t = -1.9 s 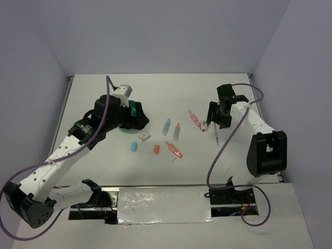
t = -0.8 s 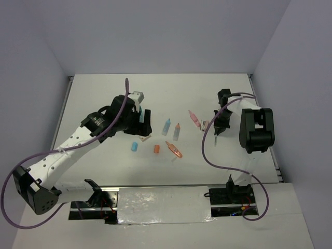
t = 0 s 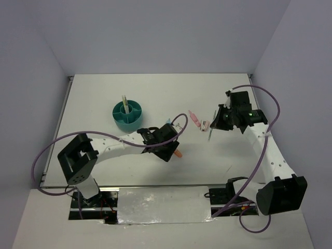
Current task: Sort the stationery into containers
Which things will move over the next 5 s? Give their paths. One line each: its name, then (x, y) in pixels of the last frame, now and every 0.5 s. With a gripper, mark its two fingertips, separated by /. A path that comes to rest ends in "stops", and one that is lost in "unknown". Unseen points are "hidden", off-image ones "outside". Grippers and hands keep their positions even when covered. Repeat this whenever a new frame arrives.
green pen: (212, 126) (216, 127) (218, 128) (197, 135) (177, 140) (167, 132) (162, 130) (158, 128) stops
clear pen cap: (174, 160) hidden hidden hidden (153, 96) (159, 103) (158, 106) (158, 107) (158, 104) stops
robot's left gripper: (162, 153)/(169, 158) (169, 154)/(175, 159) (173, 156)/(177, 159) (172, 156)/(172, 156) (155, 89)/(155, 89) (157, 99)/(157, 99) (156, 101)/(156, 101) (157, 102)/(157, 102) (158, 99)/(158, 99) stops
robot's right gripper: (212, 126)/(212, 126) (218, 129)/(218, 129) (219, 128)/(219, 128) (213, 126)/(213, 126) (174, 141)/(174, 141) (166, 133)/(166, 133) (160, 131)/(160, 131) (158, 129)/(158, 129) (158, 129)/(158, 129) (160, 129)/(160, 129) (161, 129)/(161, 129)

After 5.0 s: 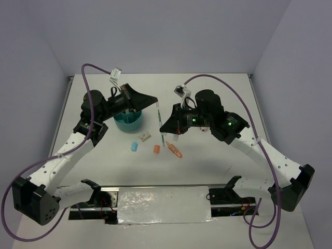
green pen: (161, 128) (161, 127) (160, 127) (160, 126) (160, 125) (160, 123) (159, 121) (157, 117) (158, 115) (158, 95) (163, 84)
clear pen cap: (157, 104) (157, 105) (156, 103) (156, 102) (157, 102) (157, 102) (155, 100) (153, 98) (153, 98) (121, 97) (98, 96)
robot's left gripper: (157, 99)/(157, 99) (156, 100)/(156, 100) (155, 98)/(155, 98) (156, 96)/(156, 96) (156, 96)/(156, 96) (156, 97)/(156, 97) (154, 96)/(154, 96) (149, 93)/(149, 93) (153, 96)/(153, 96) (164, 114)/(164, 114) (167, 123)/(167, 123)
robot's right gripper: (161, 129)/(161, 129) (160, 128)/(160, 128) (160, 127)/(160, 127) (160, 128)/(160, 128) (160, 126)/(160, 126) (160, 124)/(160, 124) (159, 121)/(159, 121) (156, 113)/(156, 113) (158, 115)/(158, 115) (161, 94)/(161, 94) (160, 86)/(160, 86)

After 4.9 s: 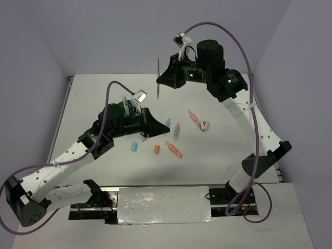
green pen: (158, 79) (174, 96) (179, 111) (181, 126) (179, 135) (179, 142) (178, 144) (178, 145) (177, 145) (177, 145) (176, 139)
robot's left gripper: (169, 129)/(169, 129) (128, 102)/(139, 100) (100, 103)/(117, 94) (92, 87)/(105, 76) (96, 84)/(106, 73) (93, 85)/(102, 75) (95, 86)/(104, 76) (96, 90)/(104, 82) (97, 91)/(101, 86) (98, 90)/(100, 88) (103, 92)/(104, 92)
robot's right gripper: (158, 80)/(158, 80) (176, 96)/(176, 96) (179, 110)/(179, 110) (181, 127)/(181, 127) (178, 136)/(178, 136) (179, 142)/(179, 142) (178, 144)/(178, 144) (177, 145)/(177, 145) (177, 145)/(177, 145) (177, 146)/(177, 146) (175, 140)/(175, 140)

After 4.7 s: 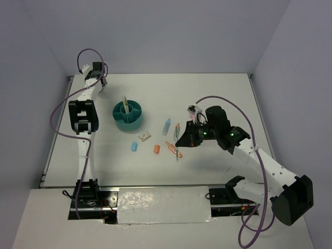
green pen: (176, 144) (175, 136) (164, 128) (143, 136) (133, 130) (135, 125) (136, 121) (136, 119) (137, 118) (138, 116) (139, 113)
clear pen cap: hidden hidden (106, 68) (123, 77) (133, 89) (132, 91) (133, 91) (135, 90) stops
robot's left gripper: (99, 90)/(100, 89) (104, 95)/(104, 95) (97, 63)/(98, 63) (124, 69)/(124, 69) (133, 84)/(133, 84) (132, 88)/(132, 88) (133, 87)/(133, 87) (135, 85)/(135, 85) stops
robot's right gripper: (176, 144)/(176, 144) (175, 137)/(175, 137) (167, 122)/(167, 122) (138, 142)/(138, 142) (132, 128)/(132, 128) (133, 125)/(133, 125) (137, 119)/(137, 119) (136, 120)/(136, 120) (137, 118)/(137, 118) (138, 116)/(138, 116) (139, 114)/(139, 114)

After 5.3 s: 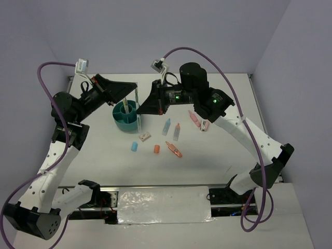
green pen: (138, 110) (137, 105) (136, 103) (137, 104) (138, 103) (137, 102) (137, 101) (138, 102) stops
clear pen cap: (136, 88) (135, 85) (133, 85) (133, 86) (135, 85) (134, 83) (133, 82) (134, 83) (135, 83) (133, 84) (132, 85)
robot's left gripper: (136, 84)/(136, 84) (134, 81)/(134, 81) (133, 76)/(135, 77) (137, 81)/(138, 82) (142, 86)/(142, 86) (141, 82)/(141, 82) (138, 77)/(139, 79) (135, 71)/(139, 74) (137, 73)/(140, 75) (139, 78)/(140, 78) (136, 77)/(136, 77)
robot's right gripper: (138, 111)/(138, 111) (136, 104)/(136, 104) (136, 107)/(136, 107) (136, 107)/(136, 107) (137, 106)/(137, 106) (131, 104)/(131, 104) (131, 105)/(131, 105) (132, 107)/(133, 106) (133, 107)/(134, 106) (134, 108)/(135, 107) (133, 105)/(133, 104)

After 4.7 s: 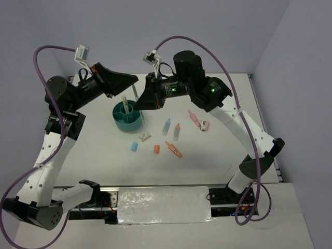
green pen: (138, 103) (139, 105) (146, 105) (138, 98) (130, 99) (122, 103) (123, 106) stops
clear pen cap: (132, 85) (132, 86) (140, 87) (133, 86) hidden hidden hidden (120, 99) stops
grey highlighter with orange tip: (177, 132) (177, 132) (177, 132) (177, 132) (177, 132) (177, 132) (177, 132) (177, 132) (179, 127) (181, 121) (188, 125)
robot's left gripper: (138, 78)/(138, 78) (138, 78)/(138, 78) (147, 82)/(147, 82) (136, 74)/(136, 74) (119, 79)/(120, 79) (119, 86)/(120, 86) (114, 96)/(129, 94) (101, 93)/(119, 88) (97, 116)/(116, 111) (110, 137)/(128, 132) (139, 147)/(155, 146)
robot's right gripper: (134, 106)/(134, 106) (135, 105)/(135, 105) (143, 108)/(143, 107) (161, 101)/(173, 92) (184, 114)/(198, 104) (185, 116)/(199, 106) (178, 119)/(193, 113) (174, 131)/(185, 130) (173, 133)/(180, 132) (176, 132)/(179, 132) (188, 116)/(192, 116)

